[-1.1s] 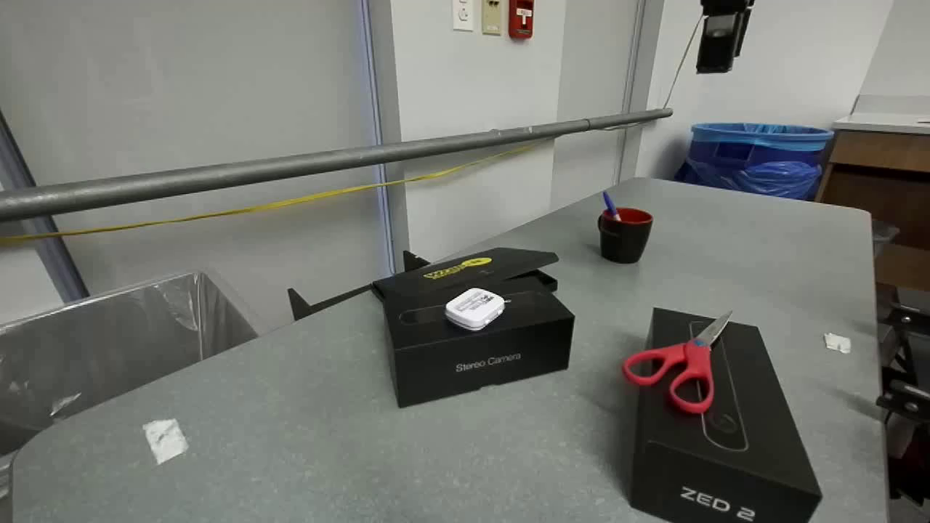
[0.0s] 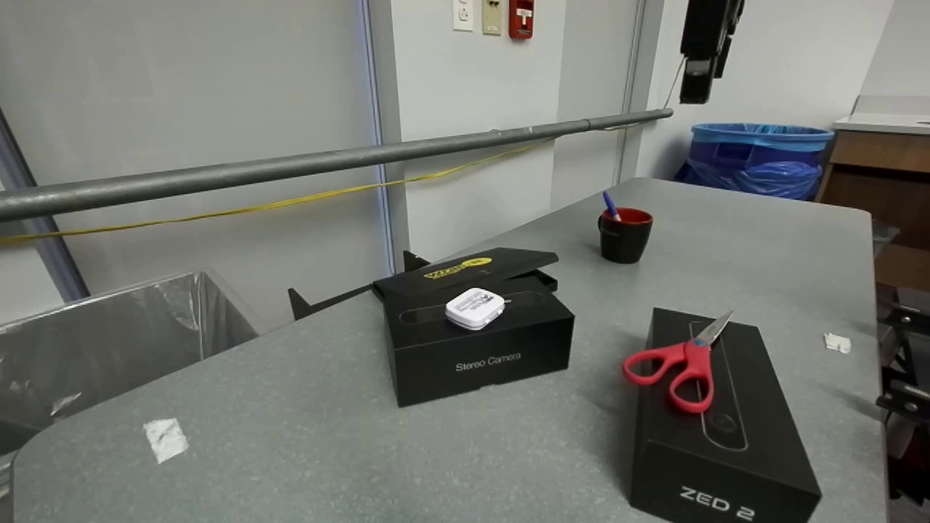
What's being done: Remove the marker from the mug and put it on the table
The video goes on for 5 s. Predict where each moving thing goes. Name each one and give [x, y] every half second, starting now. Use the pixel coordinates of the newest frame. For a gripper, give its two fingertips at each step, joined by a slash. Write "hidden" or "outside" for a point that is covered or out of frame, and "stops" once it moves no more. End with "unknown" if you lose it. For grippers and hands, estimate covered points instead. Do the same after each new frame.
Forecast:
marker with blue cap: [619, 224] [619, 224] [619, 224] [619, 224] [619, 224] [619, 224] [619, 224] [619, 224] [618, 222] [620, 203] [642, 199]
gripper: [708, 74]/[692, 98] [680, 117]/[654, 136] [676, 118]/[651, 139] [667, 137]/[632, 154] [659, 145]/[623, 160] [654, 162]/[617, 177] [629, 182]/[593, 197] [612, 193]/[586, 205] [601, 201]/[596, 203] [603, 180]/[598, 182] [615, 154]/[611, 155]

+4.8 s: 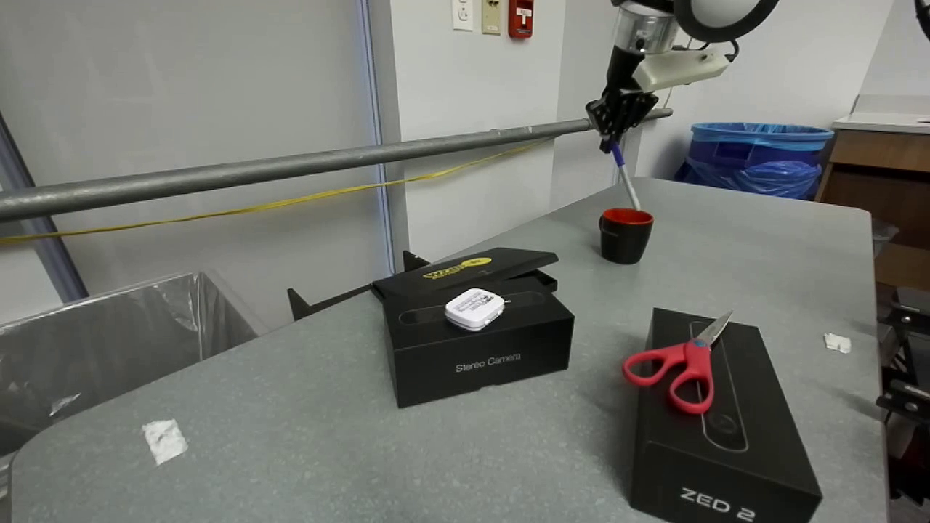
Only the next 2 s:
marker with blue cap: [625, 176] [666, 234] [695, 292] stops
gripper: [609, 150]/[604, 151] [635, 208]/[630, 210] [649, 273]/[646, 277] [647, 257]/[628, 277] [642, 241]/[614, 269]

